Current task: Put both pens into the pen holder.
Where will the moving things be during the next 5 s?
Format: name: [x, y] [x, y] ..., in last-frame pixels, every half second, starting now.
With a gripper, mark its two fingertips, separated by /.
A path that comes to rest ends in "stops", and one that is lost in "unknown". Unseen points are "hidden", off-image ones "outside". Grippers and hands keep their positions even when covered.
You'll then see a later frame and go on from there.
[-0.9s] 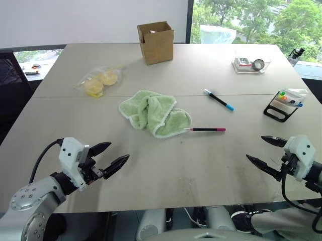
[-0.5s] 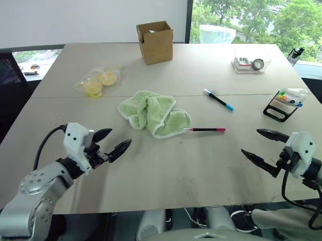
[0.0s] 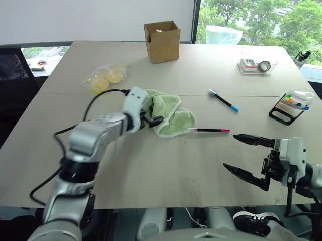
green towel: [159, 113] [152, 112] [101, 130] [92, 136] [91, 136] stops
black and pink pen: [205, 130] [205, 131] [205, 131] [205, 131] [203, 131] [202, 131] [193, 104] [280, 51] [306, 61] [304, 69] [299, 76]
left gripper: [150, 106]/[164, 118] [146, 111]/[152, 115] [94, 125]/[103, 131] [94, 125]/[113, 137] [119, 136]/[134, 157] [144, 148]/[155, 177] [142, 145]/[154, 173] [144, 139]/[156, 164] [145, 133]/[157, 158] [145, 131]/[158, 155] [147, 127]/[161, 151]
right gripper: [233, 136]/[223, 164] [231, 136]/[220, 163] [223, 134]/[214, 158] [217, 123]/[210, 143] [210, 125]/[206, 139] [202, 128]/[201, 135] [185, 94]/[184, 97] [279, 44]/[282, 45] [312, 49]/[316, 50] [309, 59]/[313, 61] [283, 68]/[284, 72]

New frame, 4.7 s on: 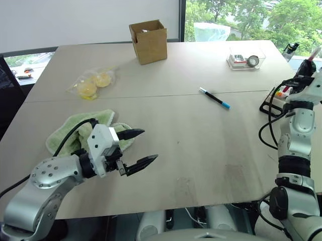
black and pink pen: [302, 70] [296, 80] [291, 89] [289, 93] [289, 93] [289, 93] [289, 93] hidden hidden hidden [289, 93]
black and blue pen: [215, 98] [215, 98] [215, 98] [215, 98] [216, 99] [217, 103] [242, 87] [294, 49] [305, 62] [305, 73] [290, 94]
left gripper: [145, 131]/[158, 155] [149, 125]/[162, 149] [152, 120]/[166, 144] [143, 117]/[162, 138] [132, 117]/[154, 134] [131, 118]/[154, 135] [138, 111]/[161, 129] [160, 97]/[180, 118] [185, 89]/[202, 112] [179, 93]/[196, 115] [177, 93]/[193, 116]
right gripper: [306, 60]/[311, 62] [268, 73]/[266, 78] [229, 86]/[220, 94] [213, 94]/[200, 105] [213, 95]/[203, 102] [215, 100]/[213, 103] [241, 85]/[241, 87] [293, 49]/[296, 50] [303, 63]/[307, 64] [304, 70]/[310, 75] [297, 69]/[313, 88]

